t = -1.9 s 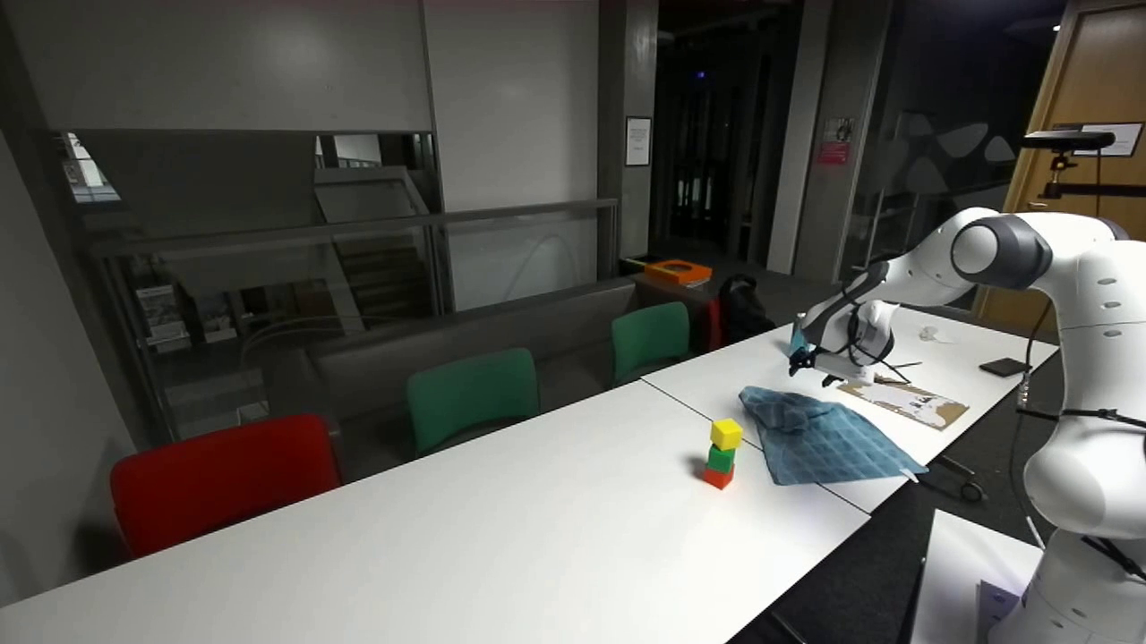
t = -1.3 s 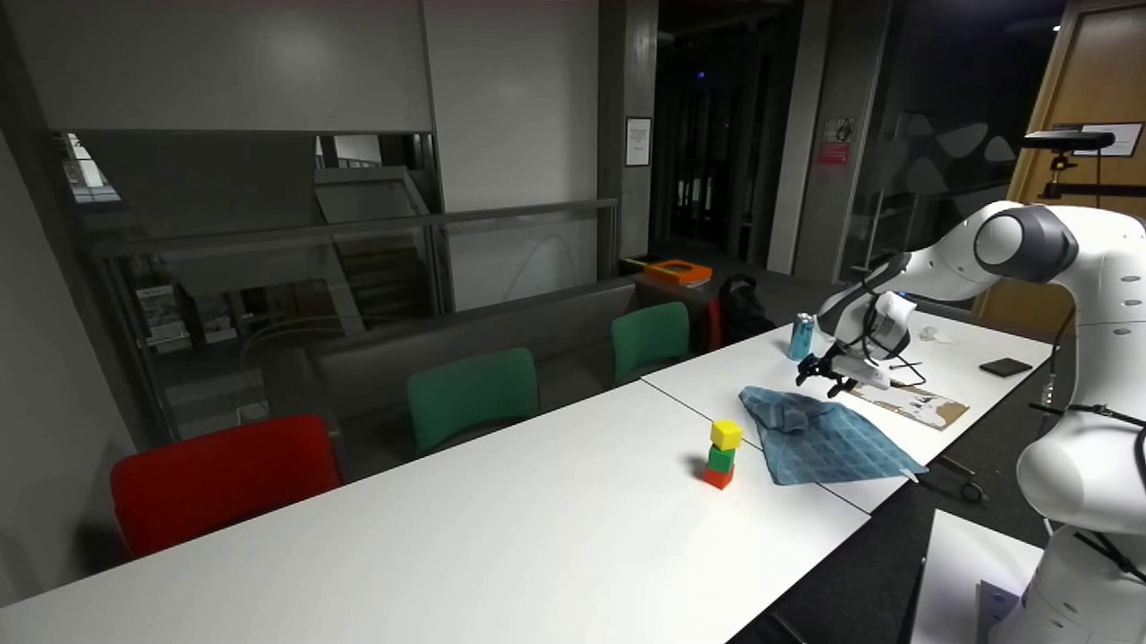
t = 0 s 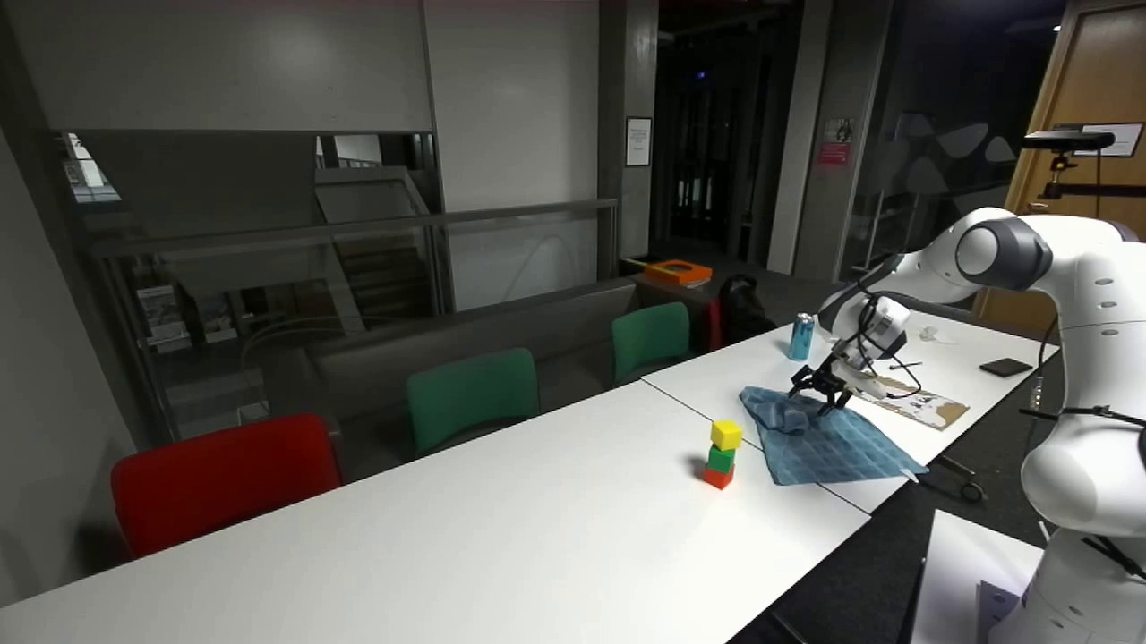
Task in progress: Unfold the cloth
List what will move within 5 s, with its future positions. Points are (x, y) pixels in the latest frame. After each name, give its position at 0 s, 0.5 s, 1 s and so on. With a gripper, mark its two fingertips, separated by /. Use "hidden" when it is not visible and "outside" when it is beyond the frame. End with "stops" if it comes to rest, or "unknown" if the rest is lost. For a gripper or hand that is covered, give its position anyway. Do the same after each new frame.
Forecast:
blue checked cloth: (825, 440) (825, 440) (825, 440) (825, 440) (825, 439) (824, 437) (820, 434) (815, 433) (807, 433) (802, 433) (793, 433)
gripper: (819, 416)/(792, 401) (812, 421)/(785, 406) (807, 423)/(785, 411) (796, 419)/(791, 416) (800, 409)/(798, 408) (793, 383)/(792, 382) (782, 368)/(781, 368) (770, 361)/(769, 361) (752, 358)/(750, 357) (748, 357)/(746, 356) (734, 352)/(730, 352)

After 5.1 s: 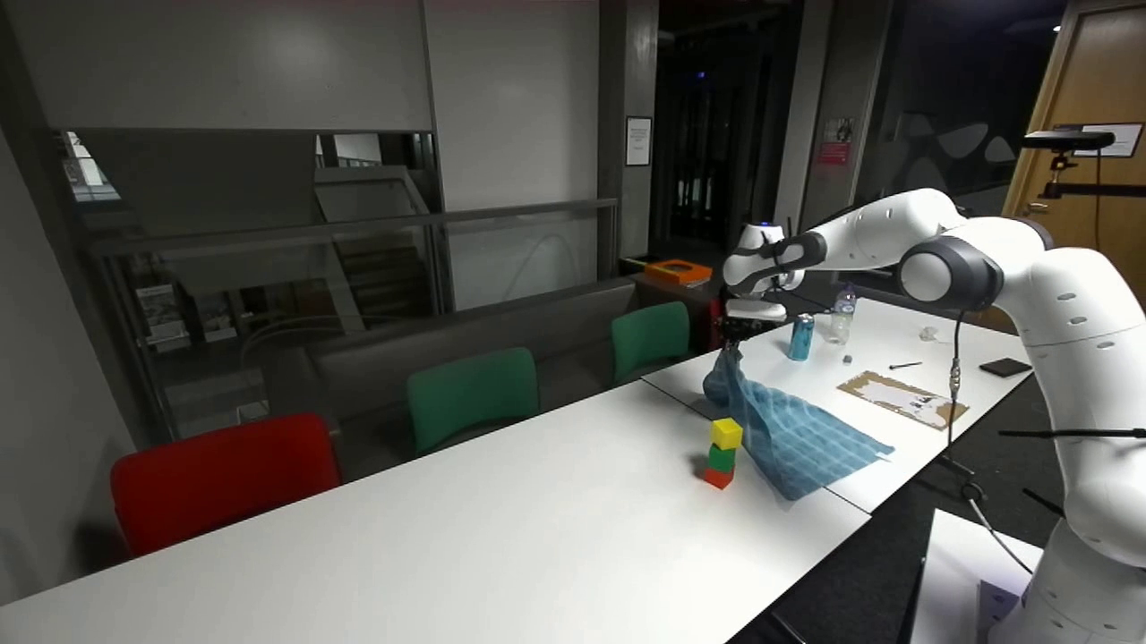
gripper: (733, 352)/(726, 352) (735, 348)/(710, 348) (747, 344)/(715, 346) (772, 355)/(742, 357) (788, 371)/(759, 369) (788, 384)/(761, 382) (787, 380)/(762, 380) (776, 372)/(755, 377) (774, 378)/(755, 383) (770, 381)/(753, 387) (765, 385)/(750, 391)

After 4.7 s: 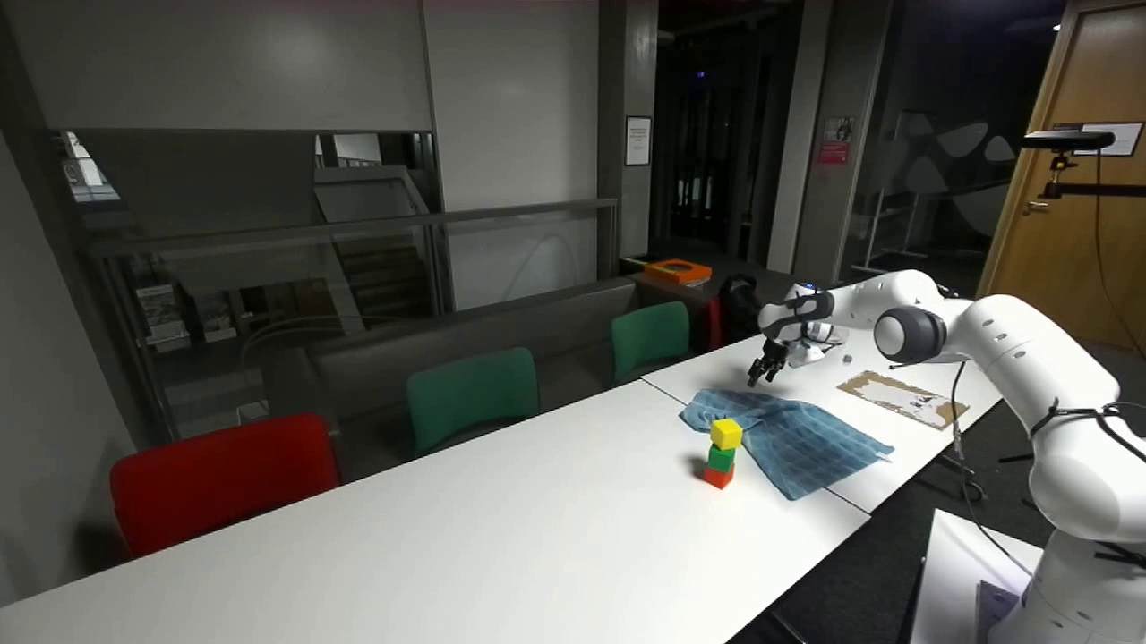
gripper: (769, 382)/(752, 388) (764, 387)/(750, 393) (762, 392)/(749, 398) (756, 396)/(752, 398) (756, 390)/(756, 390) (763, 379)/(763, 379) (777, 371)/(776, 371) (787, 358)/(786, 358) (787, 356)/(787, 356) stops

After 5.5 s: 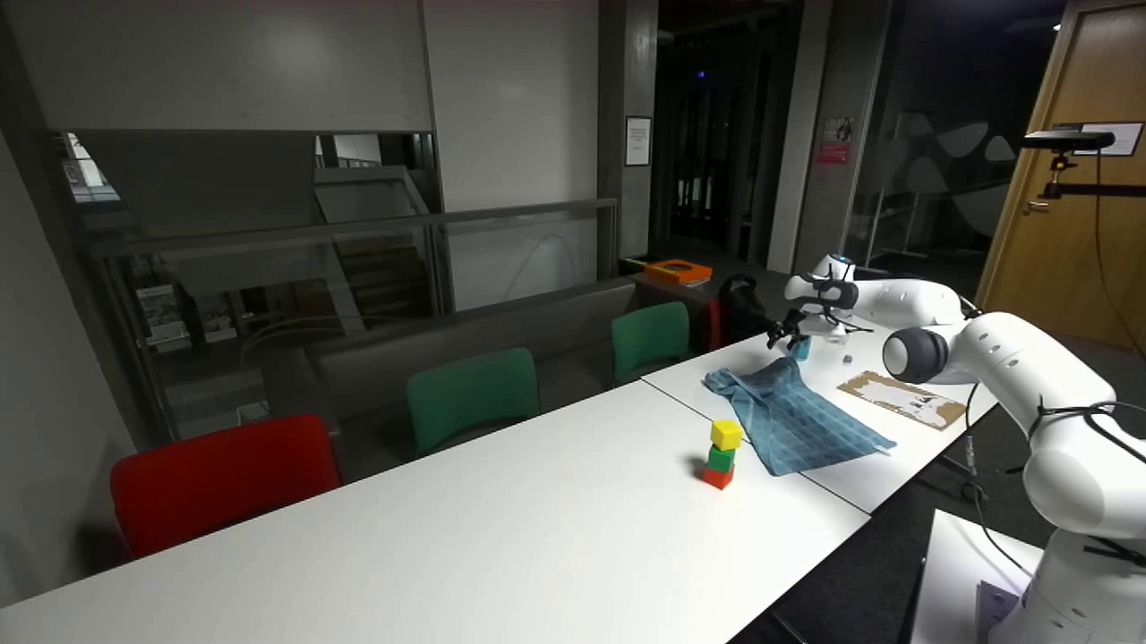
gripper: (789, 350)/(771, 349) (792, 355)/(768, 353) (799, 356)/(775, 353) (806, 358)/(781, 354) (805, 364)/(779, 361) (803, 359)/(777, 357) (795, 350)/(769, 350) (791, 350)/(765, 350) (791, 350)/(764, 350) (771, 337)/(747, 341) (757, 330)/(734, 333)

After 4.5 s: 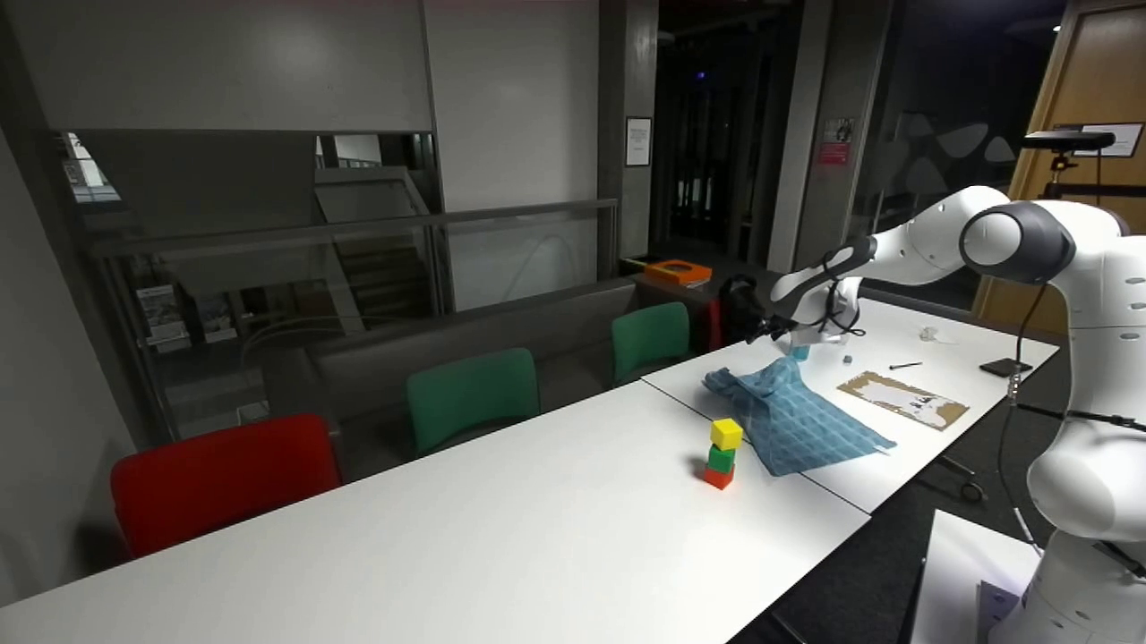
gripper: (772, 338)/(748, 342) (757, 329)/(735, 333) (743, 340)/(720, 342) (727, 351)/(704, 351) (732, 365)/(708, 365) (733, 373)/(714, 373) (723, 368)/(718, 368) (713, 349)/(710, 349) (722, 345)/(705, 346) (728, 352)/(704, 353) (727, 369)/(703, 368)

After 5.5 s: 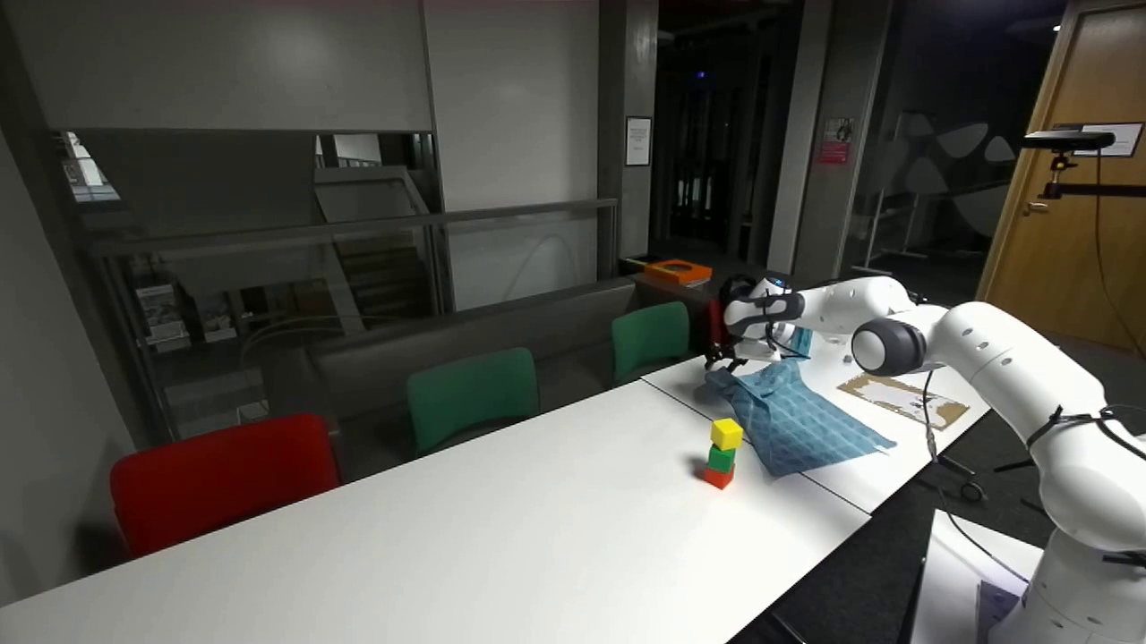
blue checked cloth: (795, 419) (795, 419) (795, 419) (784, 420) (771, 419) stops
gripper: (729, 372)/(708, 370) (719, 372)/(712, 371) (713, 367)/(713, 367) (696, 344)/(696, 344) (696, 339)/(686, 339) (709, 339)/(687, 339) (724, 321)/(701, 319) (742, 319)/(719, 317) (762, 333)/(737, 332) (776, 344)/(751, 344) (793, 362)/(768, 363)

